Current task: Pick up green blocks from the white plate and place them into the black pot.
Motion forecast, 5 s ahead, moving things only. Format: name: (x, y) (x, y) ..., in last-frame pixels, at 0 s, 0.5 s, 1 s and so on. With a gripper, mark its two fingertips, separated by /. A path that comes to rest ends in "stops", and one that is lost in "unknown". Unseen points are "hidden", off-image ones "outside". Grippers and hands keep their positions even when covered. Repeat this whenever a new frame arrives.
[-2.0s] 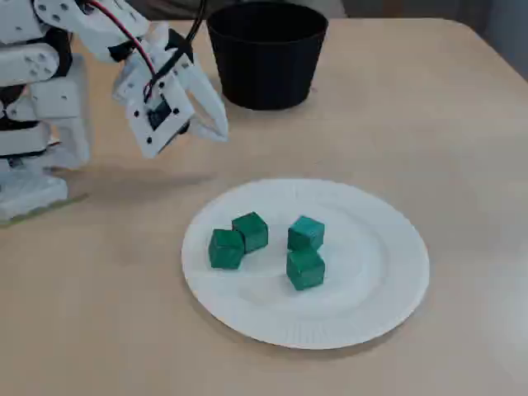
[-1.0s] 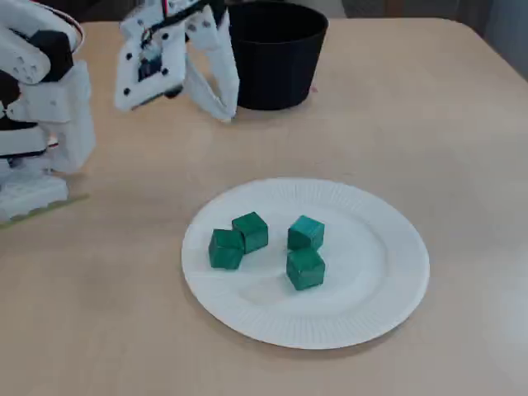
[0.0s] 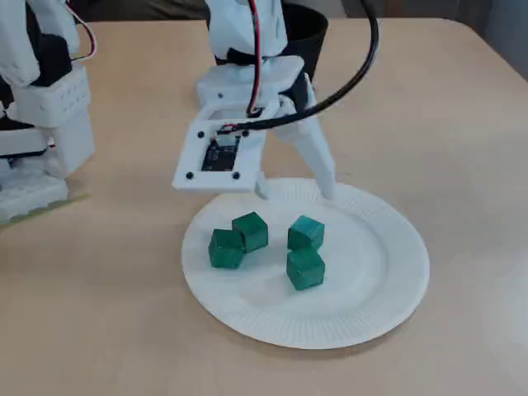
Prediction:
green block: (306, 234) (310, 236) (310, 236) (309, 233) hidden hidden (284, 45) hidden hidden hidden hidden
gripper: (270, 200)/(325, 202) (300, 226)/(351, 235) (300, 237)/(345, 251) (301, 237)/(318, 244) outside outside (272, 11)/outside (286, 28)/(287, 28) (306, 136)/(306, 136) (273, 205)/(273, 205) (267, 226)/(296, 255)

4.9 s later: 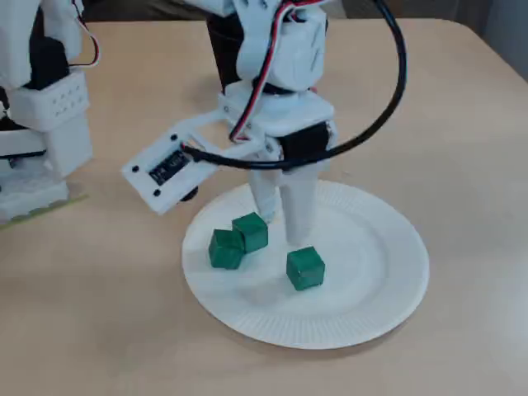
green block: (305, 268) (308, 268) (310, 267) (422, 111) hidden hidden (276, 0) hidden hidden hidden hidden
gripper: (265, 222)/(284, 242) (278, 248)/(317, 286) (308, 269)/(321, 280) (421, 118)/(443, 111) outside outside (270, 1)/outside (291, 55)/(291, 55) (206, 151)/(206, 151) (211, 190)/(240, 208) (221, 212)/(256, 235)

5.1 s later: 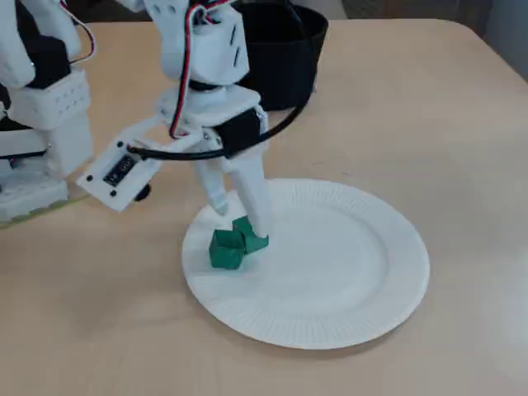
green block: (250, 233) (262, 221) (309, 0) hidden (266, 31) hidden hidden hidden hidden hidden hidden
gripper: (226, 216)/(260, 238) (250, 231)/(263, 237) (311, 9)/outside outside (269, 17)/outside (295, 16)/(296, 15) (220, 132)/(220, 132) (161, 176)/(162, 180) (173, 204)/(192, 248) (199, 224)/(223, 267) (222, 242)/(231, 255)

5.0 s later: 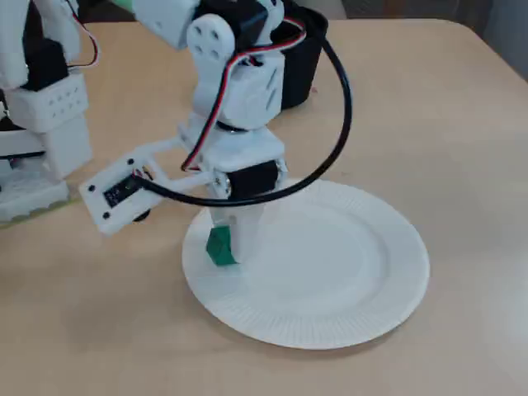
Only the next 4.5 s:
green block: (225, 245) (369, 130) hidden hidden hidden hidden hidden hidden hidden hidden
gripper: (222, 242)/(231, 255) (363, 137)/(383, 133) outside outside (284, 12)/outside outside (251, 96)/(251, 96) (235, 133)/(235, 133) stops

